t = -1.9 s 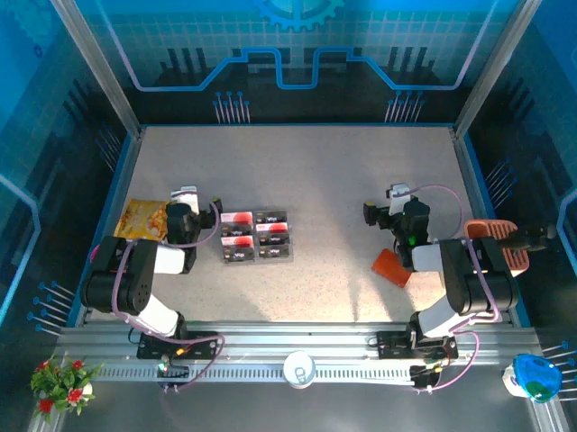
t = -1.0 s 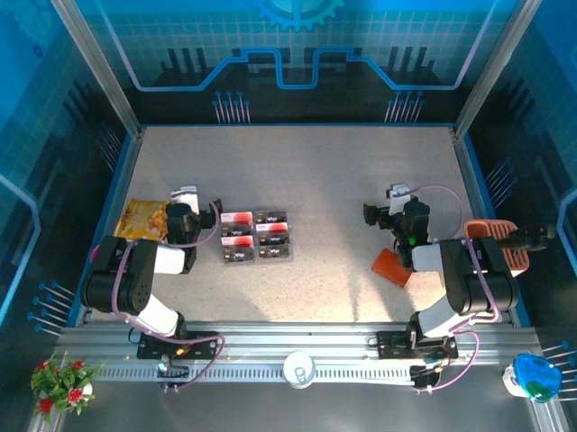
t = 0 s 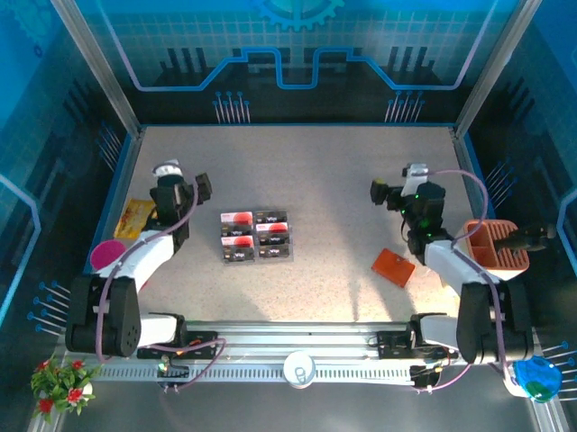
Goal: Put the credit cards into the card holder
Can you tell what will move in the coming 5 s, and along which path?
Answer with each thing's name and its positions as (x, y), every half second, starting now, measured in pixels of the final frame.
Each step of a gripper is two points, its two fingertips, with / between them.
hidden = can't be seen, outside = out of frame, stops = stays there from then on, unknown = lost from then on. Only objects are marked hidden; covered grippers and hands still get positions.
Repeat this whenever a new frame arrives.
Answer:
clear card stand with credit cards: (257, 237) (257, 237) (257, 237) (259, 235) (268, 227) (281, 212) (288, 203) stops
orange leather card holder: (393, 268) (393, 268) (393, 268) (393, 268) (393, 268) (393, 268) (393, 268) (391, 268) (387, 268) (382, 267) (369, 263)
robot's left gripper: (167, 186)/(199, 177) (168, 225)/(195, 204) (172, 256)/(200, 237) (178, 257)/(207, 240) (193, 244)/(222, 231) (211, 223)/(240, 212) (214, 215)/(243, 205) (196, 211)/(225, 197) (206, 214)/(236, 201) (214, 216)/(244, 205) (217, 215)/(247, 204)
robot's right gripper: (378, 181)/(409, 180) (315, 199)/(341, 187) (292, 267)/(313, 243) (286, 260)/(306, 236) (294, 253)/(314, 229) (311, 227)/(335, 208) (321, 222)/(349, 206) (368, 245)/(403, 247) (386, 264)/(420, 272) (375, 266)/(407, 276) (353, 250)/(378, 261)

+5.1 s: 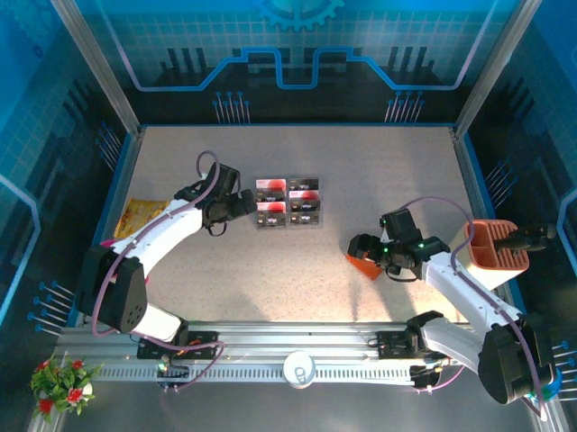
orange leather card holder: (366, 262) (366, 260) (353, 258) (344, 257) (342, 251) (336, 234) (317, 209) (287, 185) (276, 178) (272, 184) (269, 189)
robot's left gripper: (218, 216)/(248, 205) (220, 214)/(250, 204) (222, 215)/(252, 205) (223, 216)/(253, 206) (225, 214)/(255, 204) (231, 212)/(260, 201) (249, 194)/(266, 176) (259, 183)/(268, 164) (261, 183)/(268, 167) (265, 175)/(265, 174) (262, 182)/(263, 181)
robot's right gripper: (353, 250)/(377, 260) (366, 248)/(392, 259) (351, 253)/(370, 261) (354, 258)/(368, 265) (354, 260)/(361, 264) (350, 253)/(350, 253) (325, 208)/(326, 209) (299, 191)/(299, 191) (288, 184)/(288, 185) (284, 188)/(284, 188) (298, 185)/(307, 190)

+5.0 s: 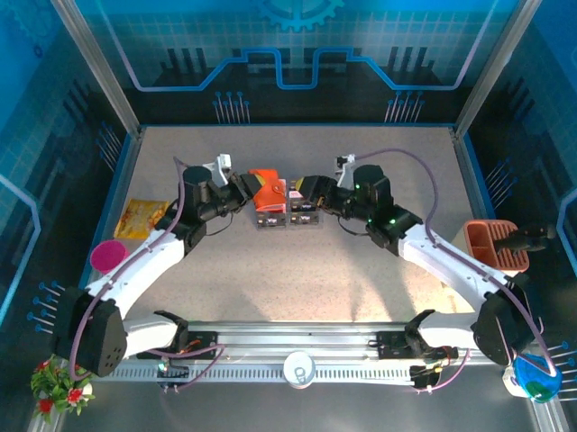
orange leather card holder: (269, 189) (270, 192) (272, 193) (274, 202) (276, 196) (280, 188) (281, 183) (283, 180) stops
robot's left gripper: (262, 182)/(263, 181) (266, 184)/(268, 184) (269, 187)/(270, 186) (271, 194)/(272, 193) (272, 189)/(273, 188) (276, 180)/(277, 178) (277, 176)/(277, 175) (277, 172)/(278, 171) stops
robot's right gripper: (298, 185)/(307, 191) (280, 194)/(296, 193) (279, 193)/(291, 192) (285, 202)/(286, 202) (323, 223)/(325, 223) (296, 184)/(312, 186) (298, 183)/(308, 186) (304, 186)/(311, 191) (307, 185)/(311, 190) stops

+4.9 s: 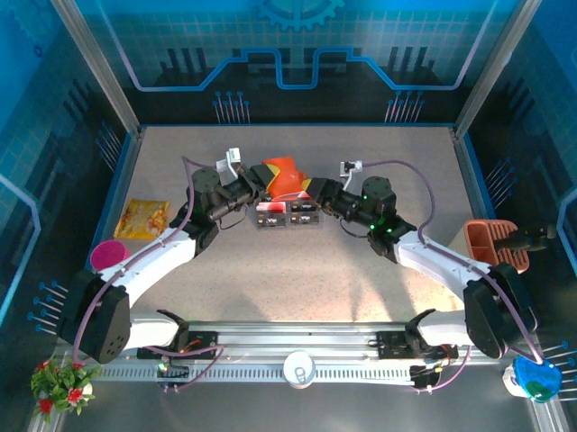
orange leather card holder: (284, 178) (284, 178) (285, 179) (285, 180) (285, 180) (286, 180) (288, 181) (288, 183) (290, 196) (292, 208) (295, 220)
robot's left gripper: (278, 171)/(279, 170) (279, 172)/(279, 170) (279, 172)/(280, 171) (280, 172)/(280, 171) (280, 173)/(280, 171) (281, 173)/(281, 171) (283, 173)/(283, 172) (282, 173)/(283, 172) (258, 179)/(275, 161) (270, 188)/(302, 183) (271, 200)/(303, 198)
robot's right gripper: (303, 185)/(307, 189) (304, 183)/(307, 188) (305, 185)/(308, 189) (305, 187)/(308, 192) (302, 184)/(305, 189) (302, 185)/(304, 191) (301, 185)/(302, 190) (300, 187)/(300, 187) (305, 202)/(305, 202) (309, 217)/(309, 217) (307, 221)/(308, 221)

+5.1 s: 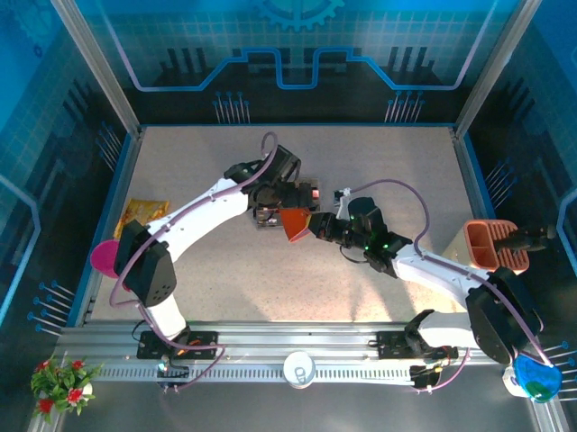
orange leather card holder: (295, 220) (300, 226) (305, 229) (298, 233) (290, 245) (288, 260) (285, 260) stops
robot's left gripper: (272, 202)/(304, 200) (268, 209)/(301, 207) (252, 226)/(285, 225) (246, 233)/(278, 234) (250, 236)/(282, 239) (242, 251)/(274, 257) (238, 250)/(268, 258) stops
robot's right gripper: (307, 221)/(308, 221) (312, 224)/(313, 224) (320, 228)/(320, 228) (315, 232)/(316, 232) (304, 246)/(304, 246) (307, 262)/(308, 262) (307, 262)/(308, 263) (309, 248)/(321, 253) (302, 246)/(318, 248) (309, 255)/(320, 256) (320, 257)/(321, 257)

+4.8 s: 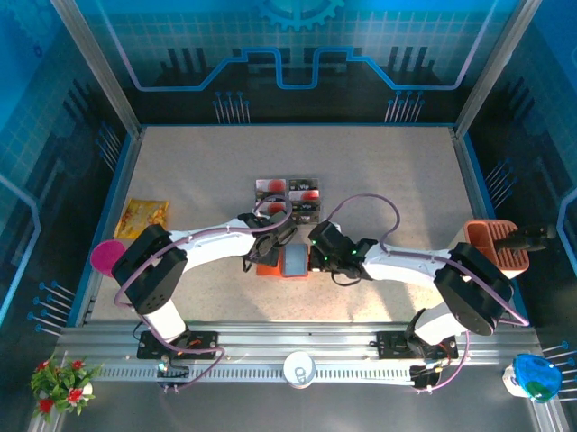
robot's left gripper: (234, 248)/(265, 256) (234, 248)/(265, 256) (233, 249)/(264, 256) (230, 251)/(261, 257) (228, 254)/(259, 260) (227, 254)/(260, 257) (227, 251)/(259, 252) (247, 233)/(278, 225) (277, 239)/(302, 223) (268, 255)/(291, 236) (260, 258)/(286, 244)
robot's right gripper: (316, 258)/(316, 258) (319, 253)/(320, 254) (314, 264)/(315, 264) (313, 259)/(317, 260) (307, 231)/(317, 233) (290, 248)/(294, 249) (281, 256)/(281, 256) (279, 256)/(279, 256) (288, 250)/(289, 250) (298, 245)/(298, 245) (303, 253)/(304, 253)

